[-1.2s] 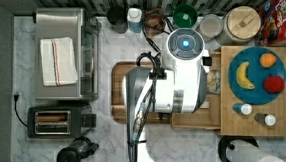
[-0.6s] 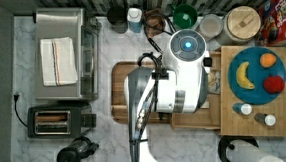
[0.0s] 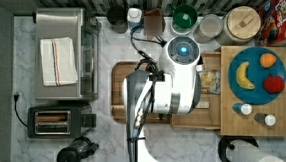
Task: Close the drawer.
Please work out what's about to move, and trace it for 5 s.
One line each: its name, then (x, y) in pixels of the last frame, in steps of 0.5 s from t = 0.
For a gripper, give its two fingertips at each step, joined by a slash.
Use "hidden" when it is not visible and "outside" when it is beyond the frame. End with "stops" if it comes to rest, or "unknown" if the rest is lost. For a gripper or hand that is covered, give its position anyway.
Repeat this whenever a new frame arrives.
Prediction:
wooden drawer with black handle: (197, 90) (197, 90) (197, 90) (197, 90) (197, 90) (197, 90) (201, 90) (210, 90) (225, 90) (240, 90) (244, 90)
bag of potato chips: (202, 81) (202, 81) (202, 81) (202, 81) (202, 81) (203, 81) (207, 81) (215, 81) (220, 81) hidden hidden
pale rectangular block: (197, 105) (197, 105) (197, 105) (197, 105) (197, 105) (197, 105) (201, 105) (209, 105) (214, 105) hidden hidden
gripper: (172, 84)/(155, 74) (156, 82)/(136, 75) (140, 79)/(132, 78) (140, 87)/(136, 86) (146, 96)/(142, 96) (153, 95)/(150, 96) (163, 90)/(160, 90) (171, 87)/(167, 87) (186, 88)/(183, 89) (208, 89)/(205, 89) (208, 89)/(205, 89)

